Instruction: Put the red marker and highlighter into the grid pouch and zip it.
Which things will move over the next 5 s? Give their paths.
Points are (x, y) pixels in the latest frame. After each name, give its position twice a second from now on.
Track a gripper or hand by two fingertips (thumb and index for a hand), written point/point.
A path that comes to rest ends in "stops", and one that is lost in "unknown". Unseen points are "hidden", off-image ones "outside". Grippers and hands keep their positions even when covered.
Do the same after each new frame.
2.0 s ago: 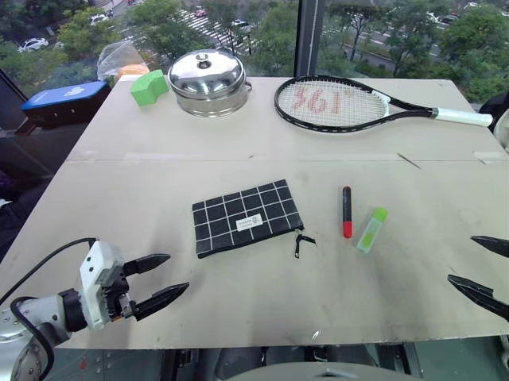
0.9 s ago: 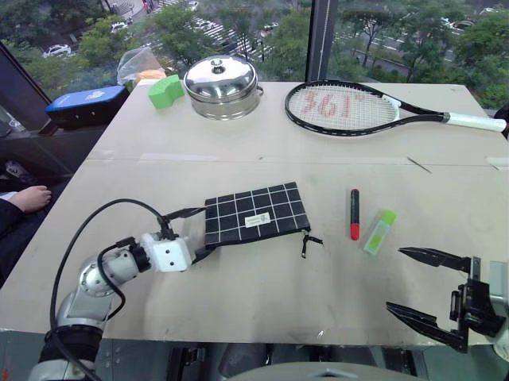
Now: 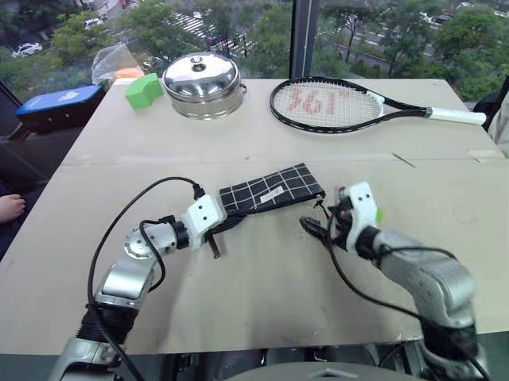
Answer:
black grid pouch: (272, 191) (272, 190) (273, 188) (275, 187) (271, 180) (285, 178) (288, 171) (294, 183) stops
left gripper: (246, 213)/(245, 217) (251, 212)/(250, 217) (254, 207)/(254, 212) (259, 202)/(259, 206) (258, 208)/(258, 213) (268, 210)/(267, 214) (268, 206)/(268, 211) (271, 204)/(270, 209) (274, 200)/(274, 205) stops
right gripper: (328, 209)/(300, 219) (317, 198)/(314, 200) (302, 200)/(299, 202) (284, 202)/(281, 206) (281, 196)/(278, 200) (281, 203)/(278, 207) (279, 209)/(277, 213) (284, 206)/(282, 210) (270, 206)/(267, 210) (296, 197)/(294, 200) (309, 188)/(306, 191)
human hand: (20, 196)/(25, 202) (18, 198)/(23, 203) (15, 199)/(21, 205) stops

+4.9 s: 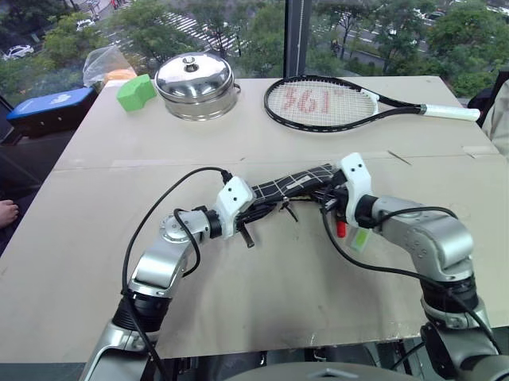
black grid pouch: (297, 184) (296, 180) (301, 190) (294, 184) (288, 178) (293, 176) stops
red and black marker: (340, 212) (340, 212) (343, 213) (342, 212) (341, 211) (342, 199) (317, 183) hidden hidden hidden hidden
green highlighter: (364, 229) (364, 229) (367, 231) (368, 231) (368, 230) (368, 231) (367, 230) (370, 231) (369, 230) (366, 224) (347, 205)
left gripper: (277, 201)/(276, 206) (276, 200)/(275, 205) (280, 198)/(279, 203) (272, 195)/(271, 200) (263, 192)/(263, 197) (268, 191)/(267, 196) (277, 196)/(276, 201) (277, 194)/(276, 199) (268, 190)/(268, 195) (270, 190)/(270, 195) (274, 194)/(274, 198)
right gripper: (312, 191)/(309, 194) (298, 175)/(293, 179) (306, 173)/(288, 206) (324, 190)/(310, 210) (342, 208)/(332, 214) (345, 198)/(340, 204) (314, 179)/(312, 186) (316, 171)/(300, 199) (373, 219)/(351, 229) (372, 226)/(362, 230) (354, 204)/(347, 210)

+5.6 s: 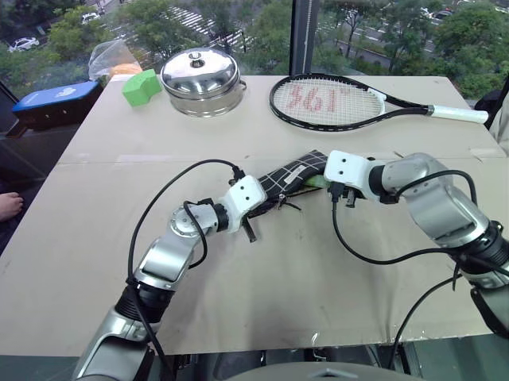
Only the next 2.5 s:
black grid pouch: (294, 177) (300, 178) (306, 177) (311, 177) (309, 181) (317, 182)
green highlighter: (324, 182) (320, 179) (314, 178) hidden hidden hidden
left gripper: (279, 198)/(278, 202) (282, 196)/(281, 200) (284, 192)/(283, 197) (284, 193)/(283, 198) (282, 193)/(282, 198) (289, 196)/(289, 201)
right gripper: (332, 177)/(329, 186) (327, 187)/(318, 201) (316, 200)/(300, 221) (293, 191)/(282, 202) (285, 195)/(282, 199) (375, 188)/(372, 191)

